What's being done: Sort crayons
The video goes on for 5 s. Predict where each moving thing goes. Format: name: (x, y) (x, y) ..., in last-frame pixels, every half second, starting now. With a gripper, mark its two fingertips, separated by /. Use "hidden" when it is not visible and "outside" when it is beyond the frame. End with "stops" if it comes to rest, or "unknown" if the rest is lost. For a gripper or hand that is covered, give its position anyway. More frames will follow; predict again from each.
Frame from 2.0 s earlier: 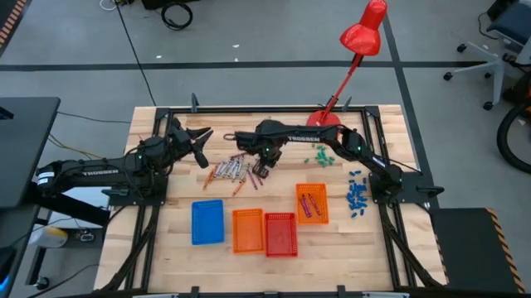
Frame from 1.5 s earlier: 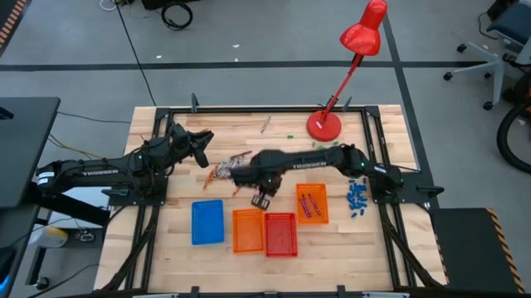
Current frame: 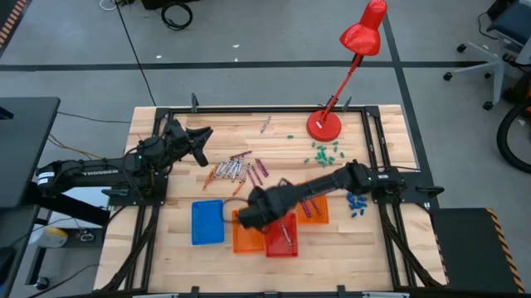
robot's left gripper: (211, 128)/(213, 130) (212, 132)/(214, 135) (212, 137)/(214, 139) (222, 143)/(224, 145) (235, 140)/(237, 143) (235, 150)/(236, 153) (244, 148)/(246, 154) (244, 149)/(247, 155) (247, 156)/(247, 156) (251, 152)/(251, 153) (276, 155)/(276, 157)
robot's right gripper: (271, 207)/(275, 202) (259, 166)/(262, 161) (261, 137)/(264, 134) (266, 144)/(268, 139) (273, 155)/(275, 150) (271, 166)/(273, 162) (270, 168)/(272, 163) (270, 169)/(272, 164) (272, 172)/(273, 167) (273, 170)/(274, 165) (300, 152)/(303, 148)

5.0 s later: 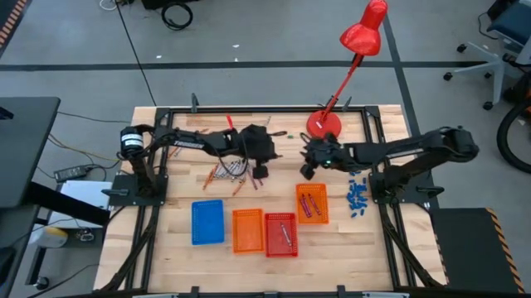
purple crayon: hidden hidden (303, 193) (308, 196) (313, 201) (314, 206) stops
robot's left gripper: (276, 155)/(276, 157) (299, 181)/(298, 183) (306, 198)/(306, 199) (308, 202)/(307, 203) (313, 204)/(311, 205) (314, 199)/(310, 202) (291, 176)/(288, 180) (255, 159)/(254, 163) (241, 154)/(243, 157) (227, 159)/(229, 164) (216, 147)/(218, 153)
robot's right gripper: (300, 152)/(303, 148) (308, 156)/(311, 152) (307, 162)/(310, 158) stops

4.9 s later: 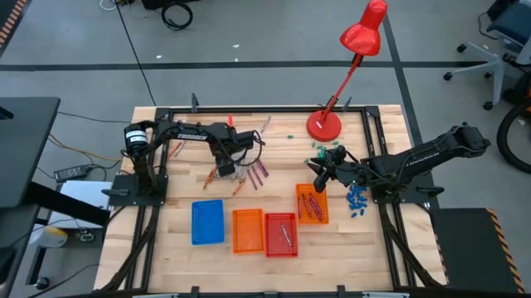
brownish orange crayon: hidden hidden (197, 133) (197, 133) (197, 133) (208, 137) (225, 155) (244, 196) (250, 211) hidden (252, 236)
robot's left gripper: (219, 151)/(220, 157) (199, 142)/(202, 147) (197, 128)/(201, 132) (196, 132)/(199, 136) (198, 136)/(199, 137) (204, 135)/(205, 136) (225, 157)/(226, 158) (243, 199)/(244, 200) (254, 218)/(255, 219) (248, 224)/(250, 226) (241, 215)/(247, 218)
robot's right gripper: (307, 164)/(310, 160) (307, 164)/(310, 160) (307, 164)/(309, 160) (306, 164)/(309, 160) (306, 164)/(309, 160) (306, 164)/(309, 160) (306, 164)/(309, 160) (306, 168)/(309, 164) (304, 168)/(306, 163) (300, 173)/(302, 167) (299, 175)/(301, 170)

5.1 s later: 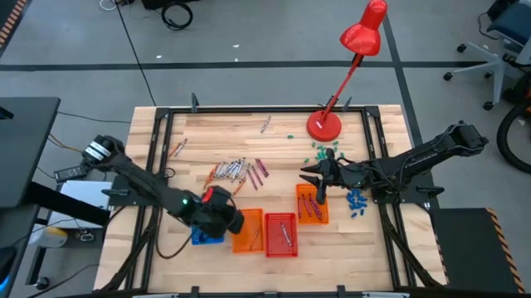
orange crayon: (174, 150) (174, 150) (174, 150) (174, 150) (174, 150) (174, 150) (174, 151) (176, 151) (180, 152) (186, 153) (191, 156)
robot's left gripper: (236, 207)/(242, 211) (197, 168)/(203, 172) (181, 148)/(187, 152) (175, 145)/(180, 151) (173, 143)/(176, 148) (173, 144)/(177, 150) (177, 146)/(181, 151) (178, 149)/(182, 154) (191, 151)/(195, 156) (210, 148)/(215, 152) (231, 144)/(235, 148)

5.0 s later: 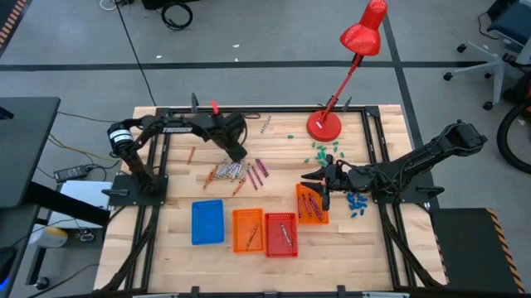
orange crayon: (191, 156) (196, 156) stops
robot's left gripper: (231, 144)/(235, 148) (230, 147)/(235, 152) (225, 145)/(232, 151) (226, 151)/(229, 154) (231, 150)/(231, 150) (213, 139)/(213, 139) (206, 135)/(208, 136) (201, 140)/(209, 143) (202, 143)/(209, 146) (205, 145)/(206, 145) (208, 143)/(209, 143)

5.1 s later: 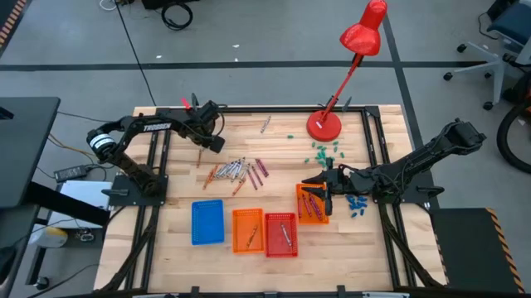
gray crayon: (206, 142) hidden hidden (210, 217) (210, 222) (215, 224) stops
robot's left gripper: (208, 143)/(209, 144) (216, 159)/(217, 160) (219, 197)/(220, 198) (210, 217)/(211, 218) (208, 221)/(210, 222) (201, 215)/(206, 218) (201, 180)/(206, 183) (199, 165)/(204, 169) (197, 156)/(202, 159) stops
robot's right gripper: (301, 188)/(302, 182) (302, 189)/(302, 183) (302, 188)/(303, 182) (301, 176)/(302, 170) (299, 170)/(300, 164) (299, 170)/(299, 164) (299, 169)/(300, 163) (298, 172)/(299, 166) stops

